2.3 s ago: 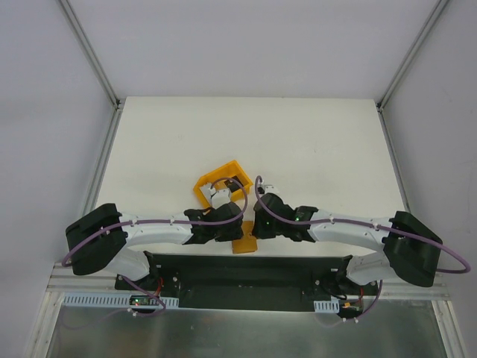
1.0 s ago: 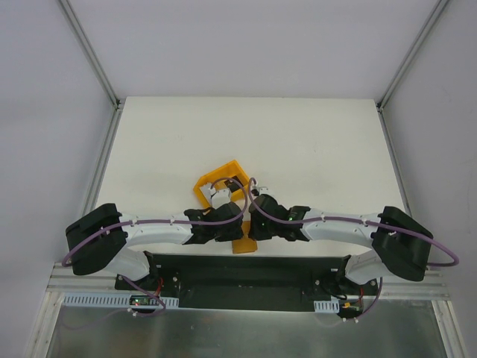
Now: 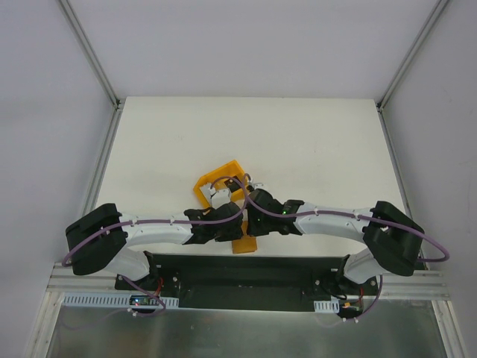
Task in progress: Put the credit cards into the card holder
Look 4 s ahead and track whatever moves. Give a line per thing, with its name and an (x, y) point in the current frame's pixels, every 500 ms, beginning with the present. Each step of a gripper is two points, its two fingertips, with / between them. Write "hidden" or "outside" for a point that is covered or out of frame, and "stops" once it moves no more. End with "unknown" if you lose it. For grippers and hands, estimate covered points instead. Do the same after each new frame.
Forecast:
robot's left gripper: (233, 234)/(242, 233) (233, 234)/(242, 233) (231, 235)/(242, 233) (213, 220)/(238, 217) (192, 215)/(216, 209) (164, 211)/(185, 197) (155, 187)/(178, 173) (152, 184)/(176, 172) (148, 182)/(173, 170)
robot's right gripper: (248, 232)/(248, 232) (248, 233)/(248, 233) (248, 234)/(249, 234) (243, 216)/(255, 214) (268, 207)/(284, 207) (302, 193)/(322, 199) (332, 185)/(357, 192) (336, 183)/(362, 188) (334, 187)/(360, 190)

